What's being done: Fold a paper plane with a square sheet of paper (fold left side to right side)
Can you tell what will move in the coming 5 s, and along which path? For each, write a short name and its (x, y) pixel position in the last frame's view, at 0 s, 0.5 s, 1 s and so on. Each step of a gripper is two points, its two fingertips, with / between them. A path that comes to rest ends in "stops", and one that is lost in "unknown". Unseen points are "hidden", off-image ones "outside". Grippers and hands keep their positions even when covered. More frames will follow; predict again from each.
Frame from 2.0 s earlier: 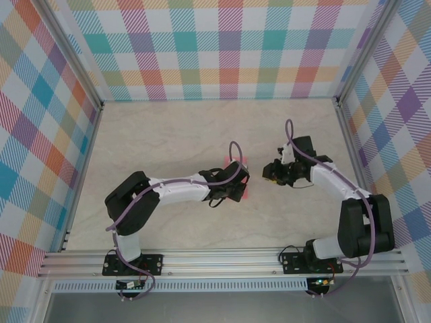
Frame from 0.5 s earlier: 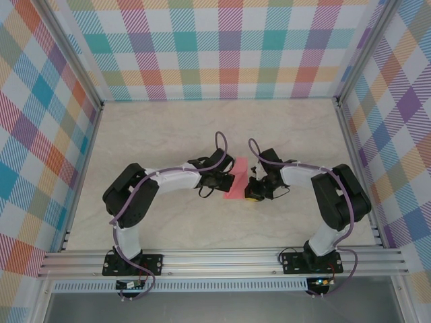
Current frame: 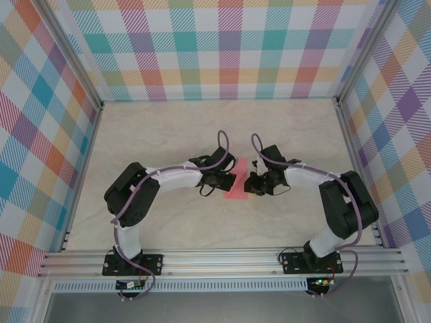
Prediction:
robot's right gripper: (244, 191)/(246, 192) (244, 194)/(245, 194) (244, 194)/(245, 194) (244, 194)/(245, 195) (243, 194)/(245, 194) (239, 180)/(239, 181) (234, 176)/(234, 176) (236, 178)/(236, 178) (238, 180)/(238, 180) stops

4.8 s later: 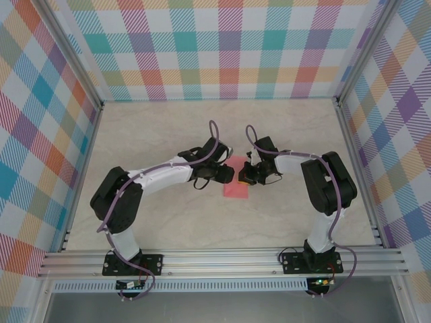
robot's left gripper: (221, 173)/(230, 175) (232, 185)/(237, 186) (227, 193)/(232, 194) (226, 193)/(229, 194) (226, 194)/(226, 194) (226, 194)/(226, 194) (226, 194)/(226, 194) (226, 194)/(226, 194) (226, 194)/(226, 194) (233, 186)/(233, 186) (237, 185)/(237, 185)
robot's right gripper: (239, 181)/(239, 181) (239, 181)/(239, 181) (239, 181)/(239, 181) (239, 181)/(239, 181) (231, 182)/(231, 182) (231, 188)/(231, 188) (235, 185)/(235, 185) (248, 171)/(249, 171) (236, 183)/(236, 183) stops

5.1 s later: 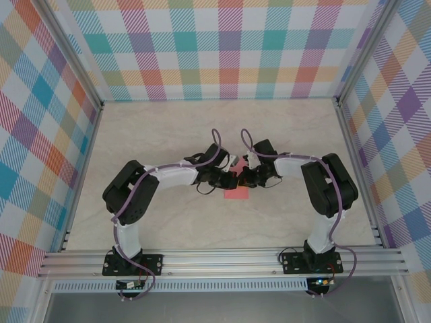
robot's left gripper: (236, 185)/(236, 185) (232, 191)/(232, 191) (233, 191)/(233, 191) (229, 191)/(229, 191) (223, 196)/(223, 196) (221, 197)/(221, 197) (228, 194)/(228, 194) stops
robot's right gripper: (238, 185)/(238, 185) (238, 185)/(238, 185) (238, 185)/(238, 185) (238, 185)/(238, 185) (238, 185)/(238, 185) (238, 185)/(238, 185) (238, 185)/(238, 185) (232, 185)/(232, 185) (234, 187)/(234, 187) (243, 181)/(243, 181) (250, 176)/(254, 177)

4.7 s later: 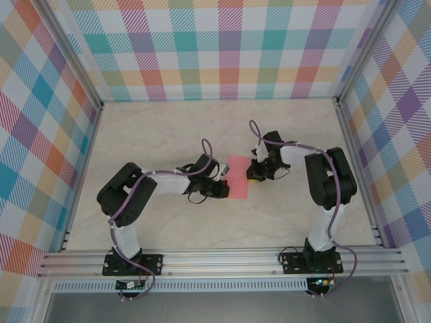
pink paper sheet: (237, 177) (236, 177) (236, 178) (236, 175) (237, 165) (238, 154) (237, 146) (232, 146) (226, 146) (216, 149) (204, 160)
robot's left gripper: (227, 193)/(227, 193) (223, 187)/(229, 188) (222, 182)/(228, 182) (225, 178)/(225, 178) (225, 178)/(225, 178) (214, 173)/(223, 172) (201, 151)/(211, 150) (211, 153)/(217, 153) (210, 149)/(211, 149) (213, 159)/(213, 159) (204, 168)/(204, 168)
robot's right gripper: (248, 179)/(248, 179) (250, 172)/(260, 175) (247, 179)/(257, 185) (245, 180)/(254, 186) (236, 177)/(244, 183) (238, 173)/(238, 173) (242, 149)/(243, 149) (230, 141)/(230, 141) (228, 142)/(229, 142) (243, 144)/(260, 144) (278, 160)/(304, 162)

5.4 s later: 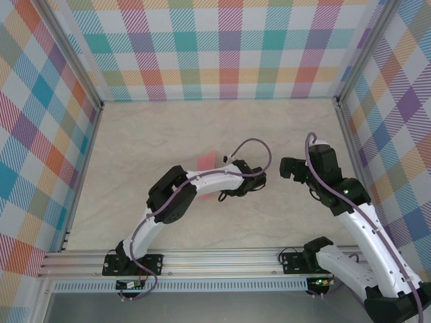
pink paper sheet: (207, 176) (214, 180) stops
robot's left gripper: (212, 178)/(212, 178) (223, 184)/(230, 187) (208, 187)/(223, 190) (181, 179)/(198, 174) (180, 178)/(196, 172) (188, 182)/(203, 175) (192, 185)/(206, 178) (202, 185)/(211, 180) (205, 185)/(210, 183) (205, 185)/(207, 184) (206, 184)/(206, 184)
robot's right gripper: (286, 162)/(314, 165) (287, 164)/(315, 167) (276, 165)/(302, 167) (252, 165)/(271, 167) (229, 169)/(238, 171) (217, 163)/(223, 165) (218, 166)/(225, 167) (219, 166)/(225, 167) (219, 166)/(225, 167) (218, 166)/(225, 167) (226, 165)/(237, 162)

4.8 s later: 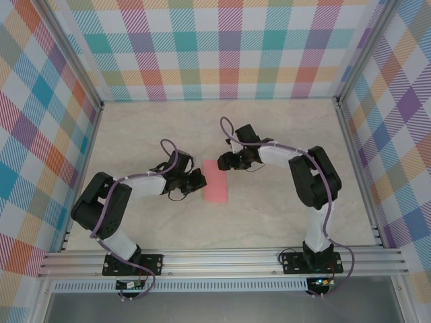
robot's left gripper: (206, 184)/(206, 184) (206, 185)/(206, 185) (206, 185)/(206, 185) (206, 185)/(206, 185) (199, 182)/(207, 178) (209, 168)/(212, 167) (220, 171)/(222, 170) stops
robot's right gripper: (220, 166)/(230, 166) (220, 201)/(230, 191) (206, 211)/(213, 197) (206, 199)/(206, 198) (207, 200)/(207, 200) (210, 200)/(210, 200) (210, 201)/(210, 201) (211, 198)/(211, 198) (218, 190)/(218, 190) (223, 185)/(223, 185) (223, 186)/(223, 186)

